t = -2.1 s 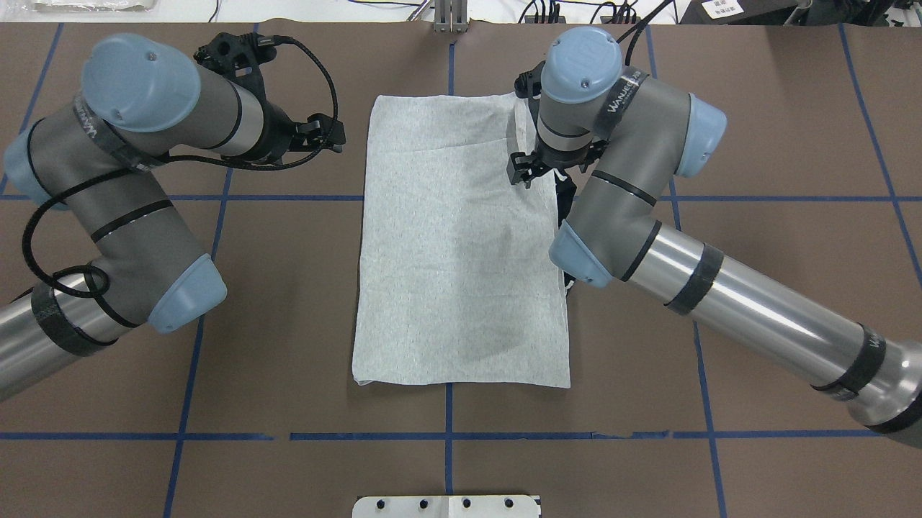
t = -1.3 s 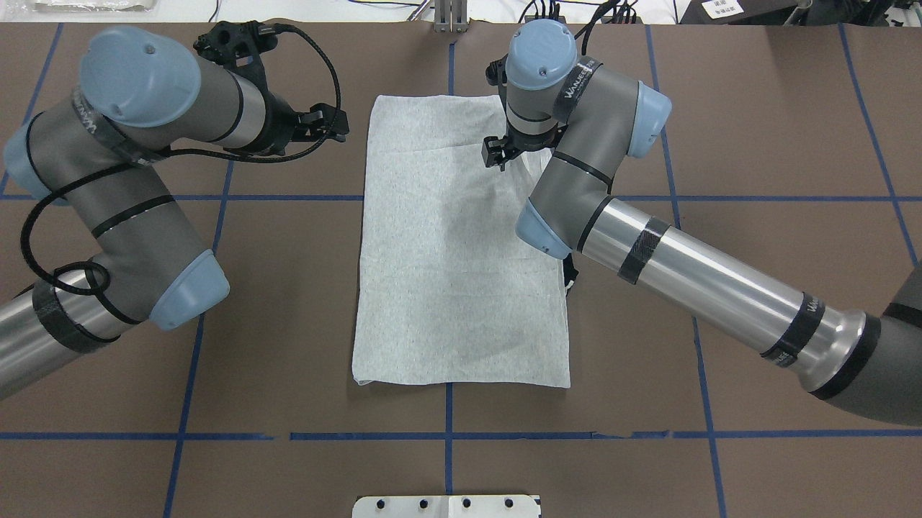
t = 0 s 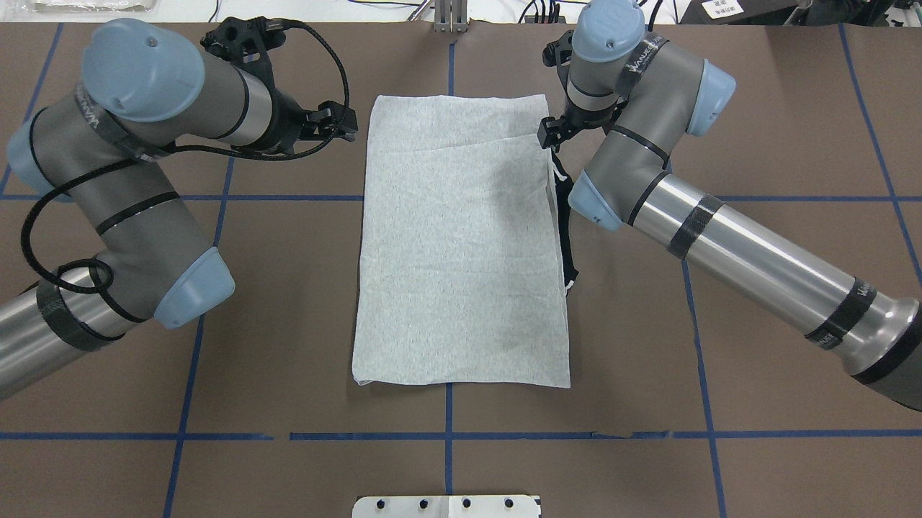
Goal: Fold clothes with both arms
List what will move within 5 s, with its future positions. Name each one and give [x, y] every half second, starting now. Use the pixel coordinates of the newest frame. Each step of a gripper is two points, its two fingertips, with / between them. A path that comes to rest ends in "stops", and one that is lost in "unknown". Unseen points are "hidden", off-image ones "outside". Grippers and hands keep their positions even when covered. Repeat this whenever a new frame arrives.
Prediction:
robot's left gripper: [296, 150]/[351, 137] [318, 218]/[372, 199] [342, 339]/[391, 311] [346, 393]/[393, 363] [348, 394]/[390, 368] [357, 382]/[383, 365] [357, 370]/[378, 357] [362, 371]/[383, 358] stops
robot's right gripper: [555, 149]/[602, 133] [553, 172]/[602, 160] [555, 210]/[607, 206] [557, 220]/[610, 218] [559, 223]/[612, 221] [559, 226]/[611, 223] [557, 229]/[610, 226] stops

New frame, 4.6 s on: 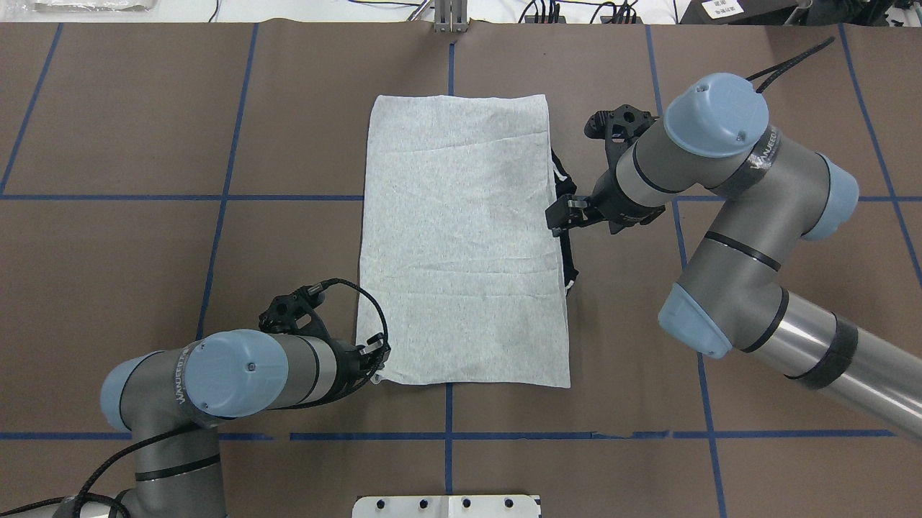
robot's right gripper: [556, 232]/[608, 229] [555, 233]/[607, 230] [550, 238]/[603, 238] [523, 263]/[577, 277] [506, 309]/[555, 337] [512, 339]/[559, 369] [517, 359]/[565, 389] [514, 373]/[562, 402] [517, 357]/[565, 387] stops

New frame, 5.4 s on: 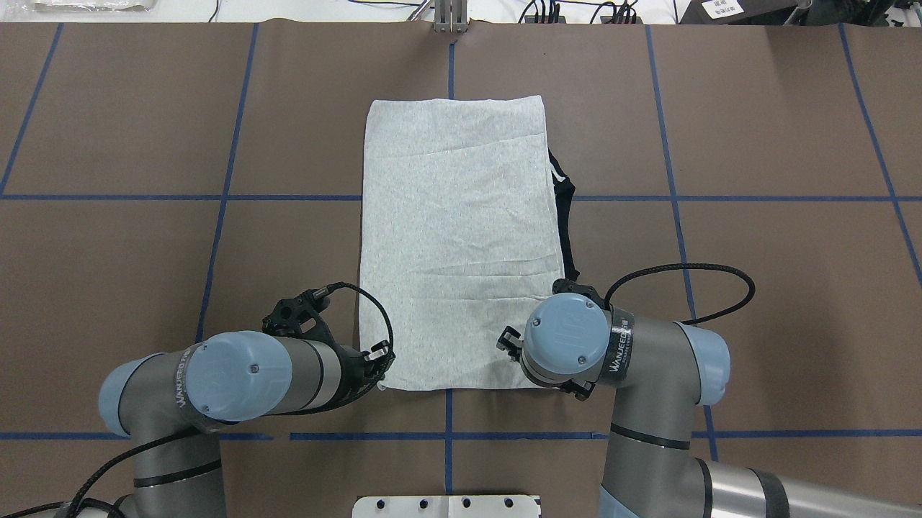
grey shirt with black trim: [461, 246] [462, 248] [463, 250] [464, 252] [446, 312] [435, 365] [434, 380] [430, 362] [435, 344] [442, 326] [441, 323]
robot's left gripper: [377, 373]/[379, 372] [377, 373]/[379, 372] [377, 373]/[379, 371] [382, 380]/[385, 379] [384, 453]/[387, 452] [342, 510]/[345, 509] outside/[334, 517] [331, 464]/[334, 462] [331, 364]/[334, 362] [346, 312]/[349, 311] [341, 286]/[343, 284]
robot's right gripper: [520, 358]/[560, 383] [527, 364]/[549, 378] [531, 361]/[535, 364] [529, 363]/[534, 366] [528, 404]/[533, 407] [534, 456]/[540, 459] [532, 476]/[539, 480] [524, 416]/[530, 419] [510, 333]/[516, 337] [491, 268]/[496, 271] [476, 251]/[481, 254]

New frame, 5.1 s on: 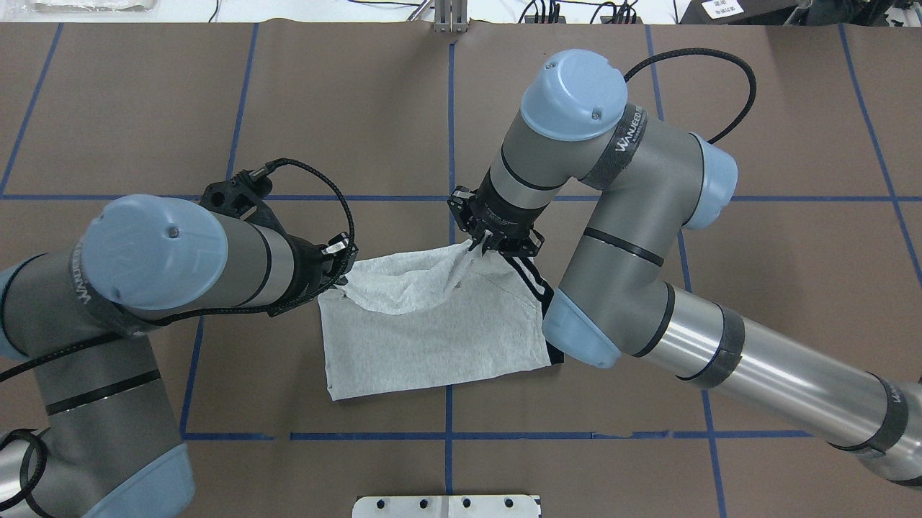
robot's left gripper: [339, 280]/[342, 278] [340, 265]/[343, 262] [276, 223]/[319, 188] [245, 195]/[295, 160] [242, 197]/[294, 163] [239, 199]/[293, 165] [243, 203]/[296, 169] [245, 213]/[299, 182] [183, 180]/[244, 164] [16, 117]/[84, 122] outside
robot's right gripper: [475, 249]/[480, 252] [472, 242]/[479, 246] [470, 201]/[514, 229] [457, 232]/[512, 262] [441, 287]/[499, 313] [442, 287]/[501, 312] [444, 287]/[503, 311] [457, 267]/[516, 289] [578, 191]/[636, 198] [756, 157]/[813, 150] outside

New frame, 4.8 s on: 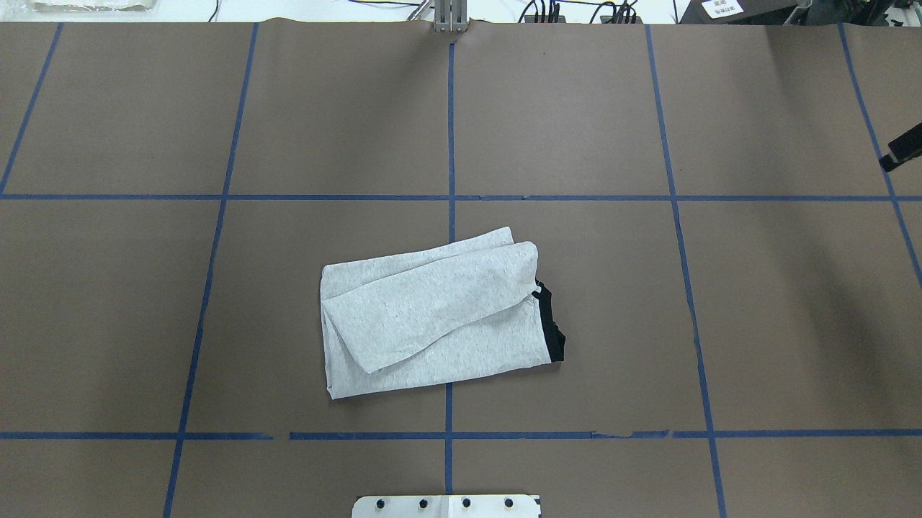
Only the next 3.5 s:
robot's right gripper: [887, 168]/outside outside outside outside outside stops

